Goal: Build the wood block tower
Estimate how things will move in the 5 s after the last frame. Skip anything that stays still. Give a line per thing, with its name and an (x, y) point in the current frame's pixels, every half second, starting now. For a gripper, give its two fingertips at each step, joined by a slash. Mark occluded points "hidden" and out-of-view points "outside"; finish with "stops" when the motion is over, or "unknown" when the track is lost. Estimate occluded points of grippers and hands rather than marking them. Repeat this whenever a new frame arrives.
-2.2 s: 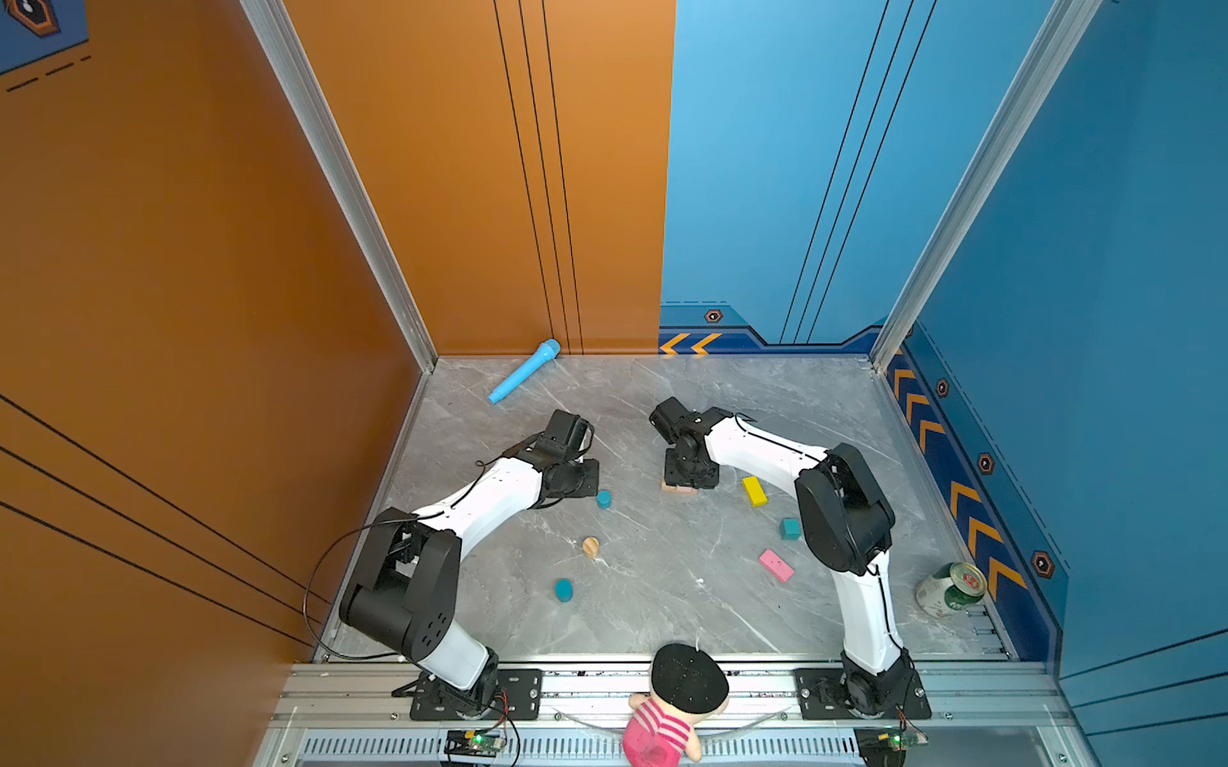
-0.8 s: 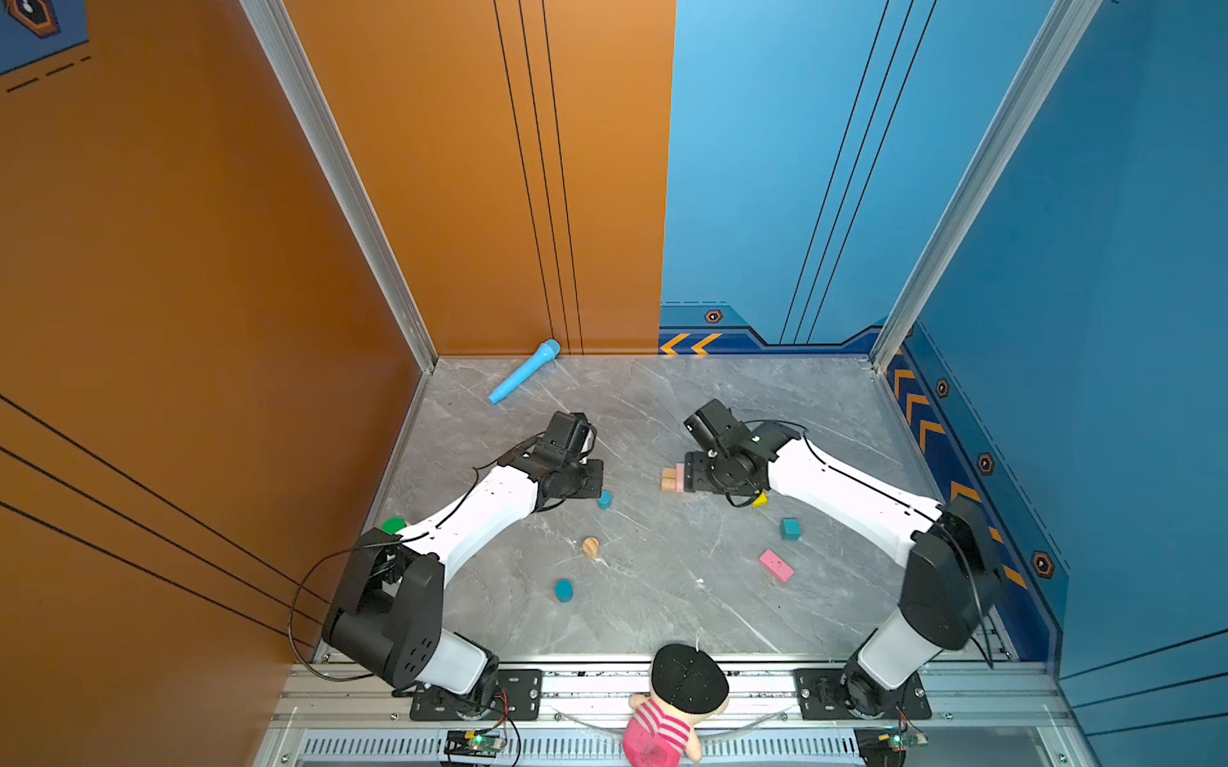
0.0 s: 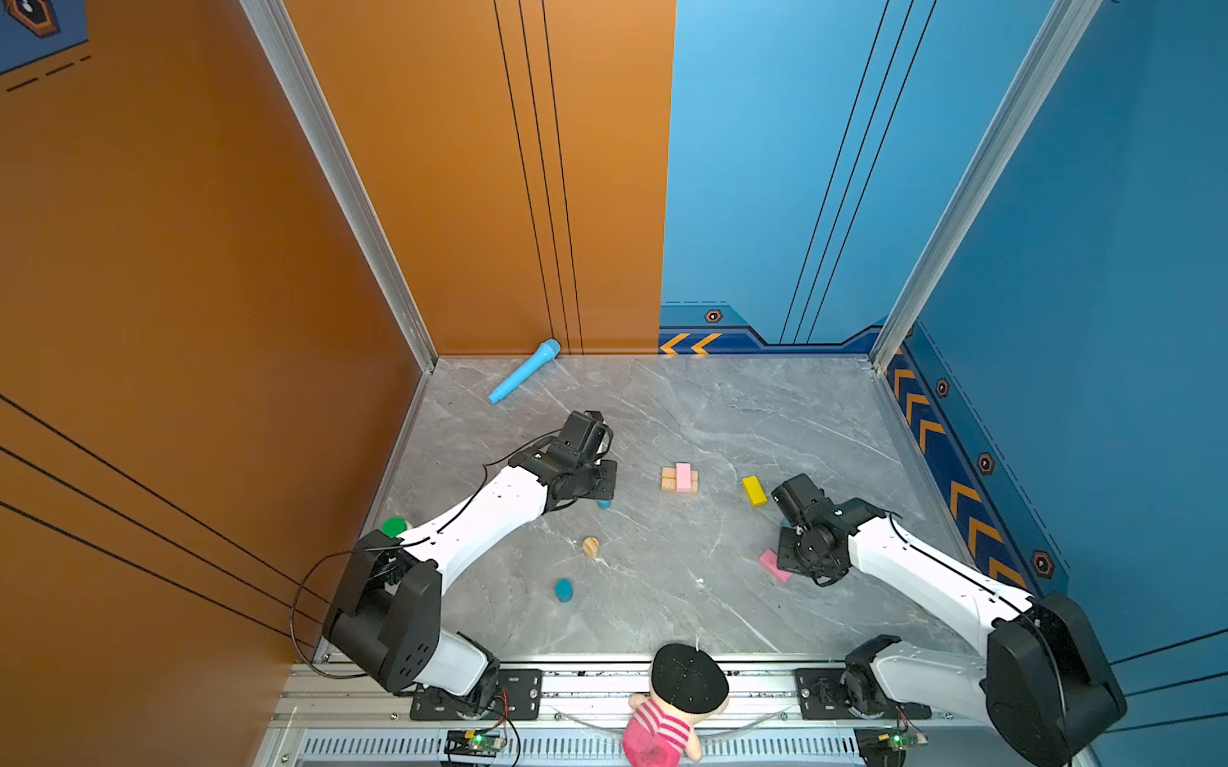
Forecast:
pink rectangular block: (775, 566) (774, 567) (770, 573) (765, 577) (761, 582) (756, 587) (731, 571) (706, 555) (690, 547) (680, 545) (670, 543)
robot's left gripper: (604, 480)/(604, 480) (605, 479)/(605, 479) (605, 479)/(605, 479) (605, 479)/(605, 479) (605, 479)/(605, 479) (604, 479)/(604, 479) (605, 481)/(605, 481) (605, 481)/(605, 481) (606, 482)/(606, 482) (647, 496)/(652, 498) (667, 462)/(667, 462)
robot's right gripper: (798, 564)/(798, 564) (794, 565)/(794, 565) (779, 565)/(779, 565) (760, 570)/(766, 571) (743, 564)/(776, 569) (744, 577)/(783, 585) (742, 591)/(775, 599) (714, 570)/(739, 575) (658, 552)/(688, 554) (711, 513)/(728, 516) (762, 508)/(762, 508)

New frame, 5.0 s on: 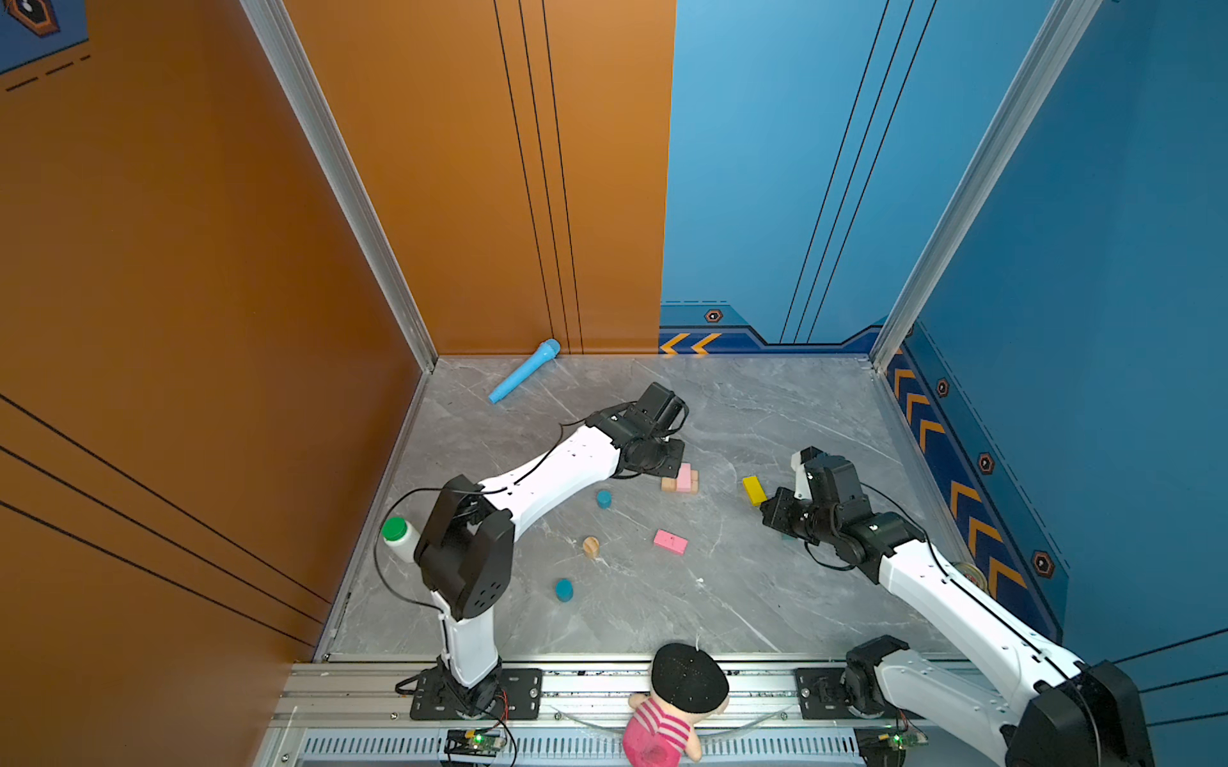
robot's left gripper: (667, 462)/(667, 462) (671, 465)/(671, 465) (673, 472)/(673, 472) (674, 475)/(674, 475) (675, 477)/(675, 477) (677, 476)/(677, 476) (679, 477)/(679, 477) (679, 479)/(679, 479) (674, 474)/(674, 474) (662, 523)/(683, 525) (653, 535)/(681, 532)

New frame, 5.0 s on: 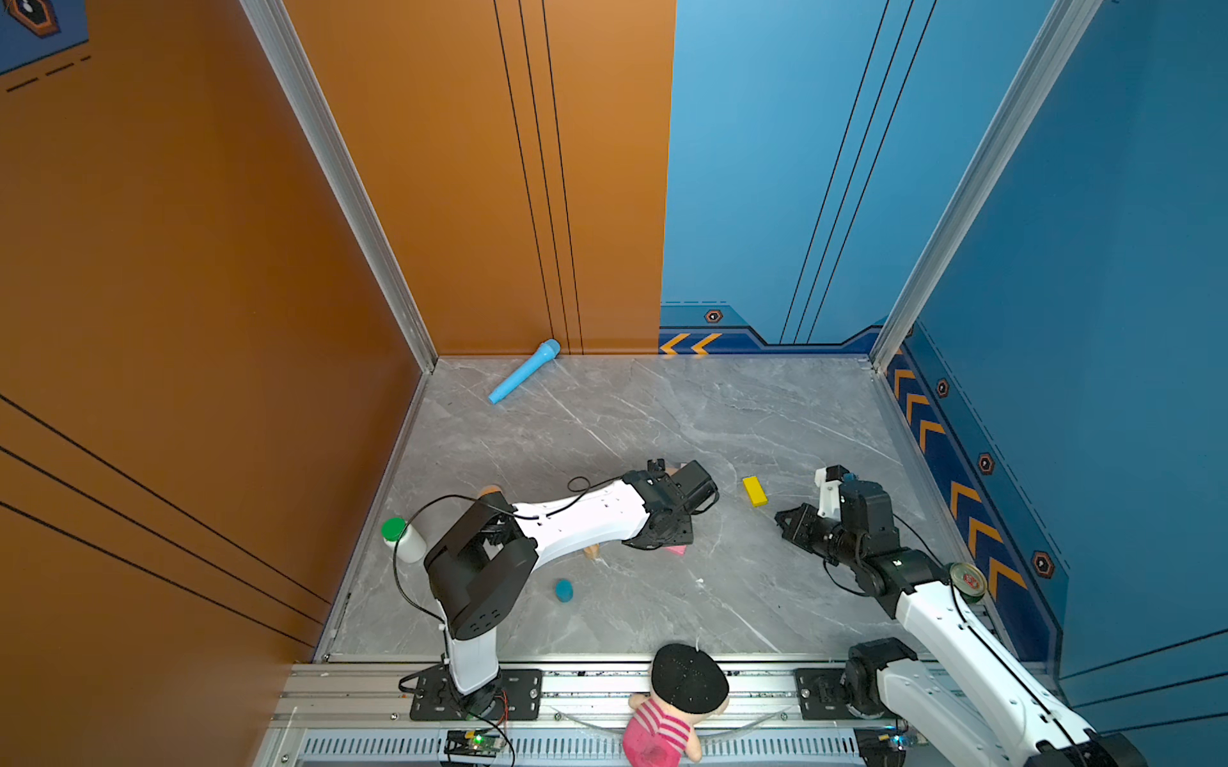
pink rectangular block: (670, 543) hidden hidden hidden hidden (673, 533) hidden hidden hidden hidden (670, 476)
robot's left gripper: (653, 535)/(681, 532) (662, 545)/(691, 540) (666, 553)/(695, 547) (660, 549)/(688, 543) (665, 538)/(692, 535) (662, 533)/(682, 534) (662, 532)/(674, 534) (654, 528)/(667, 530) (648, 460)/(661, 462) (661, 462)/(673, 464) (663, 470)/(675, 471)

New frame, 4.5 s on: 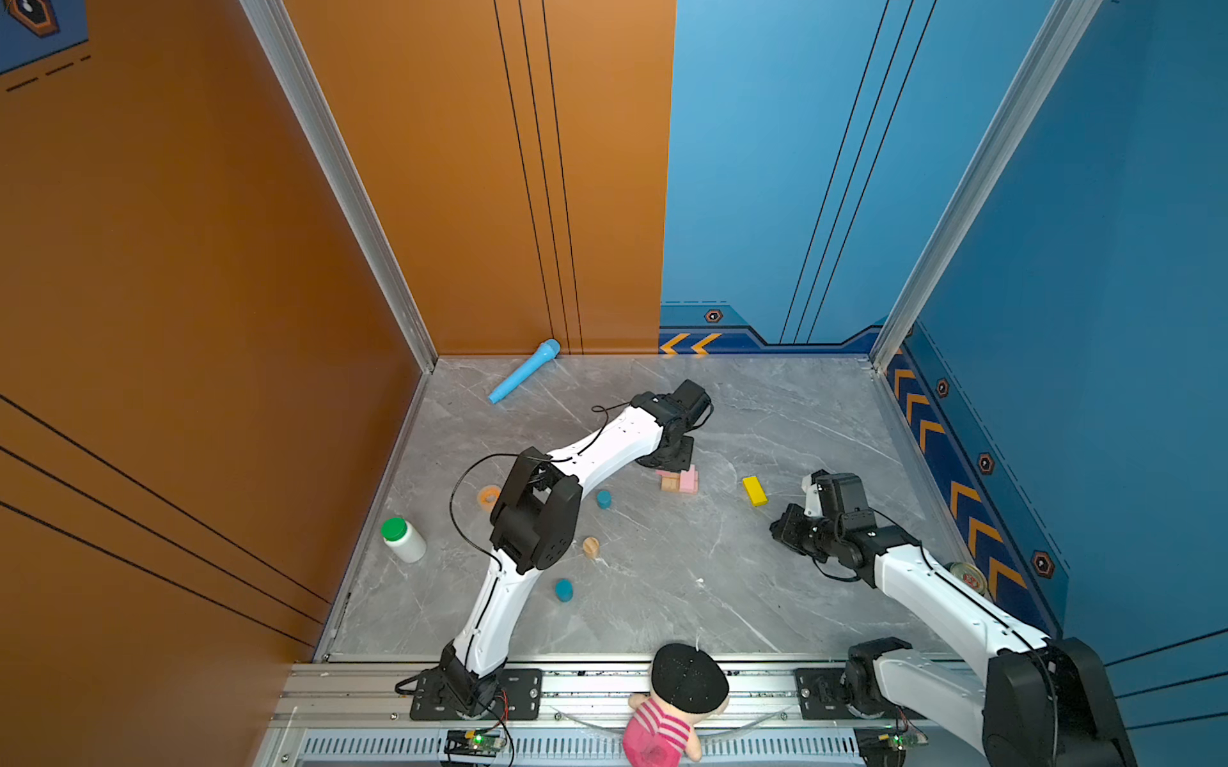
robot's right gripper: (771, 528)/(771, 528) (769, 529)/(770, 529) (768, 528)/(769, 528) (768, 527)/(769, 528) (768, 527)/(769, 528) (768, 528)/(769, 528) (768, 526)/(768, 526) (748, 502)/(751, 503) (710, 477)/(726, 483) (694, 471)/(707, 475) (690, 470)/(704, 475)

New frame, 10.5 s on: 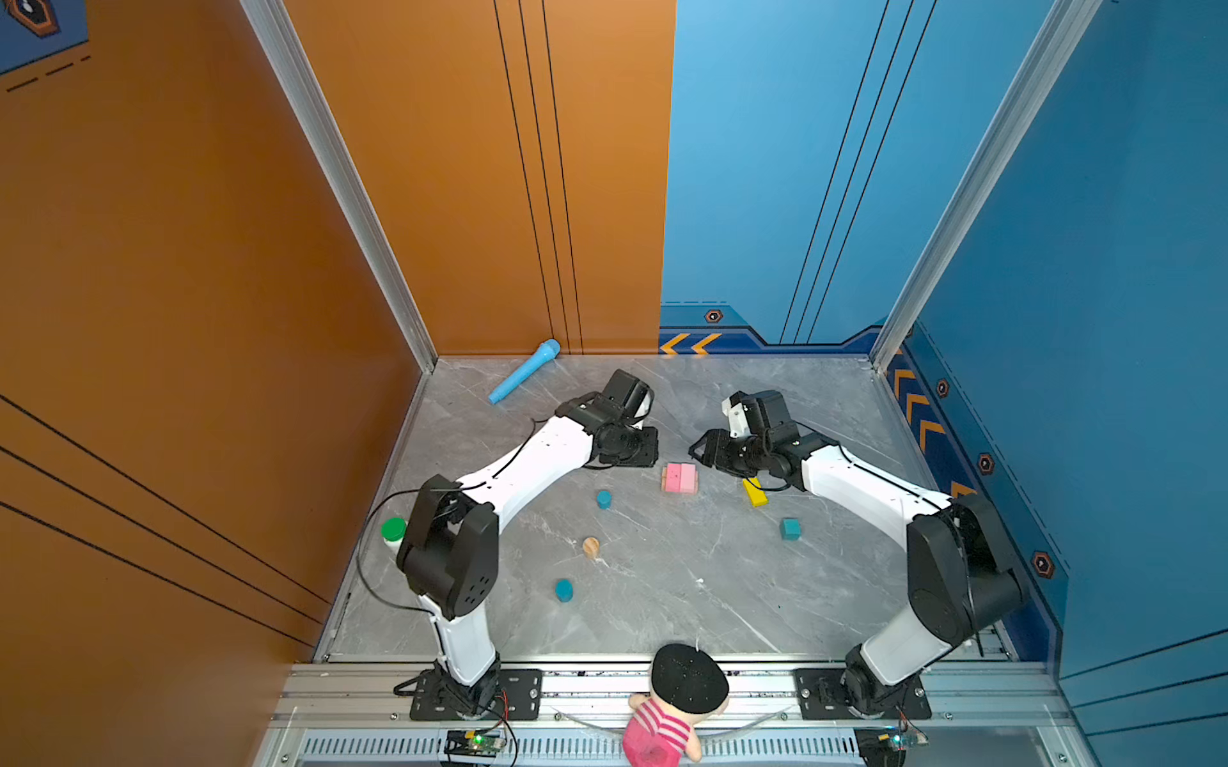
robot's left gripper: (642, 457)/(657, 457) (593, 514)/(611, 517) (552, 558)/(575, 559) (542, 580)/(573, 577) (551, 585)/(581, 582) (554, 587)/(580, 585) (553, 592)/(576, 590) (555, 592)/(573, 590) (558, 591)/(573, 590) (575, 541)/(590, 541) (635, 480)/(649, 484)
robot's right gripper: (690, 451)/(709, 458) (686, 468)/(706, 473) (692, 479)/(712, 484) (693, 481)/(713, 485) (694, 479)/(714, 484) (694, 480)/(714, 485) (694, 481)/(714, 485) (693, 481)/(713, 486) (693, 482)/(713, 486) (708, 475)/(729, 480) (737, 476)/(758, 483)

